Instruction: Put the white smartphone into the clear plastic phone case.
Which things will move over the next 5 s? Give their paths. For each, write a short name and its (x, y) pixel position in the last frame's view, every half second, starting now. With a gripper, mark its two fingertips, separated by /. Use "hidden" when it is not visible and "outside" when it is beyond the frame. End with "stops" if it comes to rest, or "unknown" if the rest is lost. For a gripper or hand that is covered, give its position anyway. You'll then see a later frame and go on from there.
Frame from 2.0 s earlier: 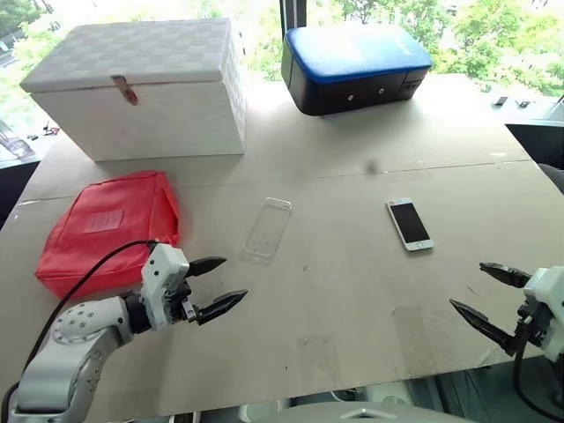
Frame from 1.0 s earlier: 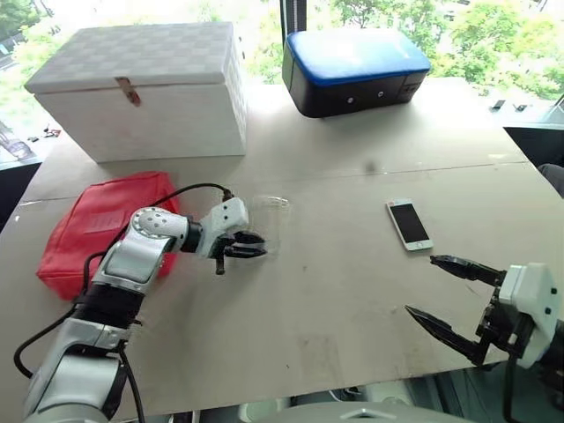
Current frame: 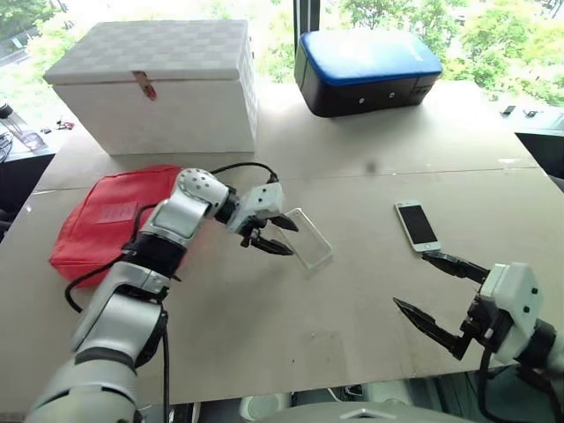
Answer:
clear plastic phone case: (305, 238) (310, 242) (322, 247) (329, 250) stops
white smartphone: (409, 224) (409, 224) (409, 224) (409, 224) (409, 224) (402, 228) (363, 236) (363, 237) (363, 237) (364, 239) (362, 242)
left gripper: (299, 231)/(293, 254) (305, 236)/(305, 257) (319, 236)/(328, 261) (314, 225)/(330, 261) (277, 226)/(294, 268) (269, 236)/(285, 278) (257, 245)/(270, 287) (254, 247)/(270, 290) (256, 238)/(272, 283) stops
right gripper: (421, 254)/(393, 298) (430, 242)/(398, 277) (439, 226)/(403, 249) (432, 218)/(399, 229) (416, 209)/(393, 225) (409, 216)/(391, 234) (357, 222)/(360, 250) (355, 223)/(357, 245) (368, 220)/(358, 250) (369, 227)/(360, 254) (364, 228)/(361, 258)

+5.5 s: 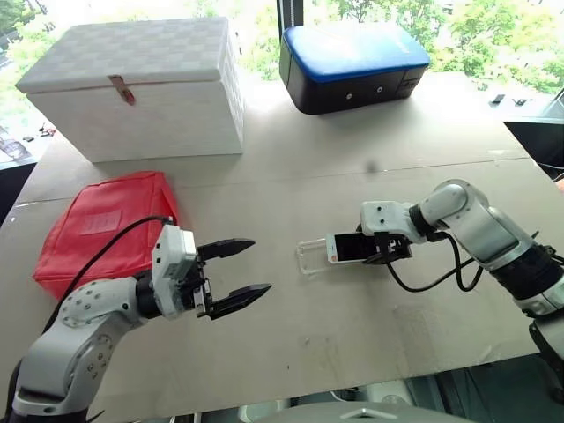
white smartphone: (360, 246) (357, 247) (353, 246) (353, 246) (352, 245) (352, 240) (352, 239) (352, 239) (352, 239) (344, 242) (345, 242)
right gripper: (359, 229)/(363, 263) (356, 229)/(363, 262) (352, 229)/(360, 260) (351, 229)/(359, 261) (341, 225)/(355, 262) (345, 225)/(354, 257) (350, 221)/(359, 256) (355, 219)/(365, 255) (362, 222)/(368, 252) (355, 222)/(363, 254) (356, 223)/(365, 254)

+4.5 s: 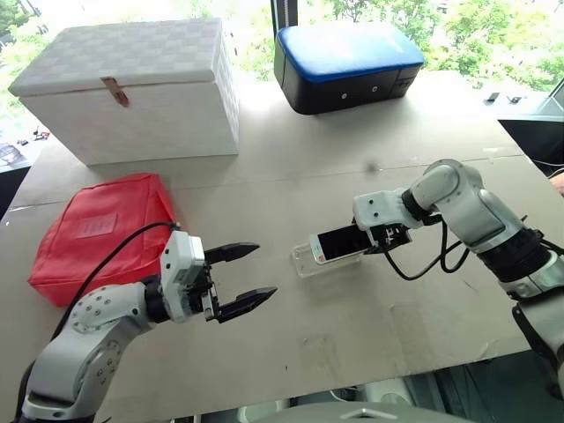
clear plastic phone case: (325, 256) (326, 256) (326, 255) (329, 265) stops
white smartphone: (344, 242) (345, 242) (347, 242) (350, 255) (350, 256) (350, 256) (350, 256) (348, 256) (351, 257) stops
left gripper: (260, 246)/(278, 288) (260, 248)/(278, 290) (261, 249)/(279, 292) (261, 249)/(279, 292) (262, 247)/(279, 290) (264, 250)/(281, 294) (260, 272)/(265, 284) (257, 278)/(258, 281) (267, 279)/(269, 284) (290, 273)/(292, 277) (294, 273)/(296, 277)
right gripper: (355, 222)/(363, 254) (356, 223)/(365, 254) (358, 224)/(367, 254) (363, 232)/(372, 263) (361, 220)/(372, 271) (359, 234)/(362, 250) (330, 240)/(331, 246) (320, 251)/(322, 256) (322, 253)/(323, 256) (385, 214)/(385, 218) (385, 234)/(386, 238)

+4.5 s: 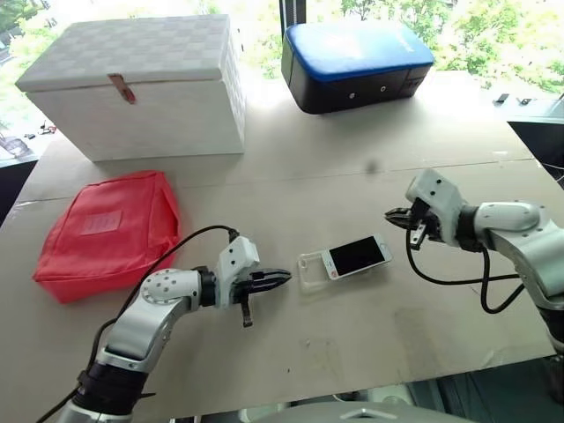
clear plastic phone case: (332, 267) (332, 266) (332, 265) (332, 263) (325, 260) (304, 261) (304, 259) (307, 256) (337, 256) stops
white smartphone: (356, 256) (353, 257) (350, 257) (341, 258) (325, 259) (304, 260) (304, 258) (307, 256) (337, 256) stops
left gripper: (290, 273)/(292, 277) (294, 273)/(296, 277) (299, 272)/(300, 277) (298, 272)/(299, 276) (302, 269)/(303, 273) (334, 262)/(336, 265) (265, 254)/(266, 256) (271, 263)/(272, 266) (309, 268)/(310, 271) (318, 251)/(319, 254) (321, 256)/(322, 259)
right gripper: (385, 214)/(385, 218) (385, 234)/(386, 238) (385, 254)/(386, 258) (377, 256)/(378, 260) (362, 258)/(363, 262) (348, 247)/(349, 250) (354, 251)/(355, 255) (339, 256)/(340, 260) (370, 241)/(372, 245) (378, 230)/(378, 234) (352, 234)/(353, 237)

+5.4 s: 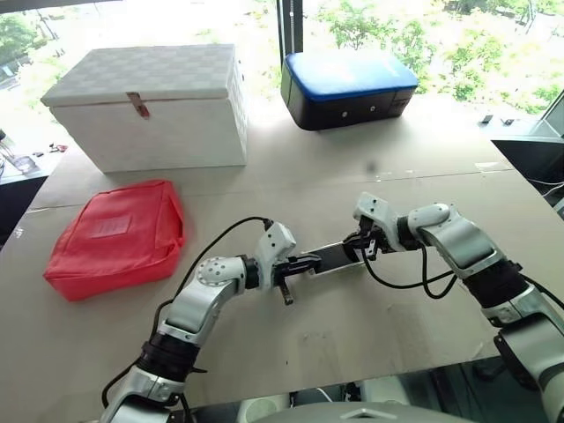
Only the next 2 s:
left gripper: (321, 257)/(322, 261) (324, 257)/(325, 261) (331, 261)/(333, 265) (318, 248)/(323, 253) (270, 186)/(290, 197)
right gripper: (343, 241)/(344, 245) (352, 240)/(353, 243) (350, 262)/(351, 265) (350, 243)/(346, 250) (383, 185)/(360, 207)

